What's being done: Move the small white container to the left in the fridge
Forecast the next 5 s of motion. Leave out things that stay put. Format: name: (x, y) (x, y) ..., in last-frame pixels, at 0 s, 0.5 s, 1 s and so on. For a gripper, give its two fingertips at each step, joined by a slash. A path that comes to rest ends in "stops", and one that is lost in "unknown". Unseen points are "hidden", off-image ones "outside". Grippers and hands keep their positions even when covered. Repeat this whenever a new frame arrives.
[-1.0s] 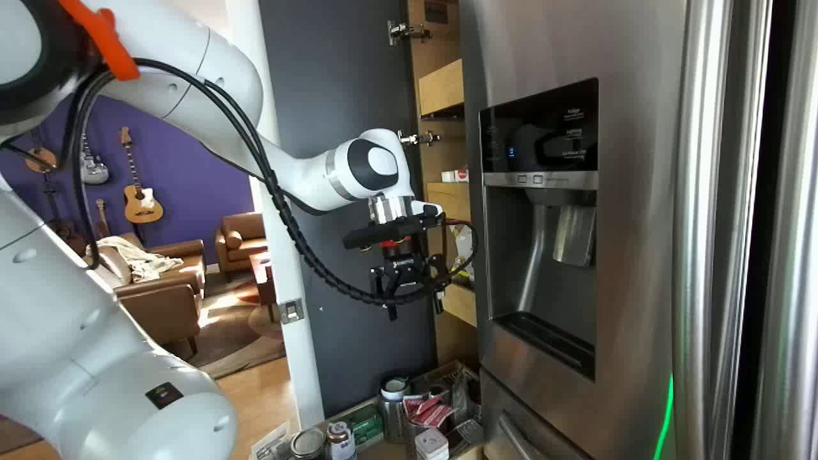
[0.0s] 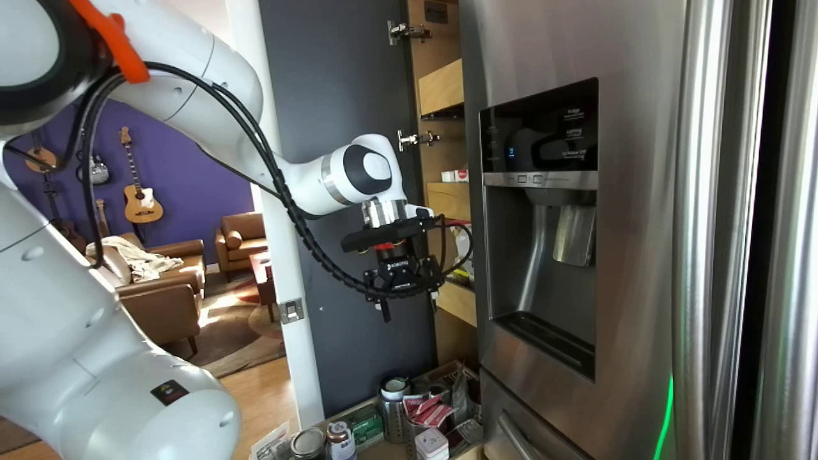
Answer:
gripper: (434, 313)/(392, 322) (411, 356)/(370, 367) (420, 397)/(381, 408) (422, 395)/(383, 406) (420, 395)/(383, 406) (434, 425)/(399, 435) (447, 436)/(413, 449) (448, 434)/(416, 449) (445, 435)/(414, 451) stops

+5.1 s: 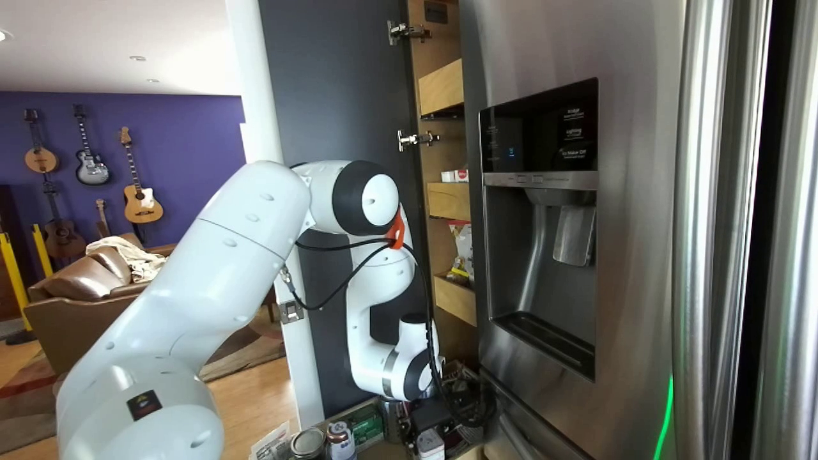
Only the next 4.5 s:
small white container: (432, 455) (407, 455) (394, 441) (384, 434) (374, 428) (375, 429) (377, 431) stops
gripper: (440, 440)/(416, 452) (416, 447)/(390, 456) (405, 428)/(380, 438) (392, 410)/(368, 420) (386, 405)/(362, 415) (385, 410)/(361, 418) (387, 411)/(363, 419) (389, 408)/(359, 419) (380, 408)/(348, 418) (379, 391)/(345, 400)

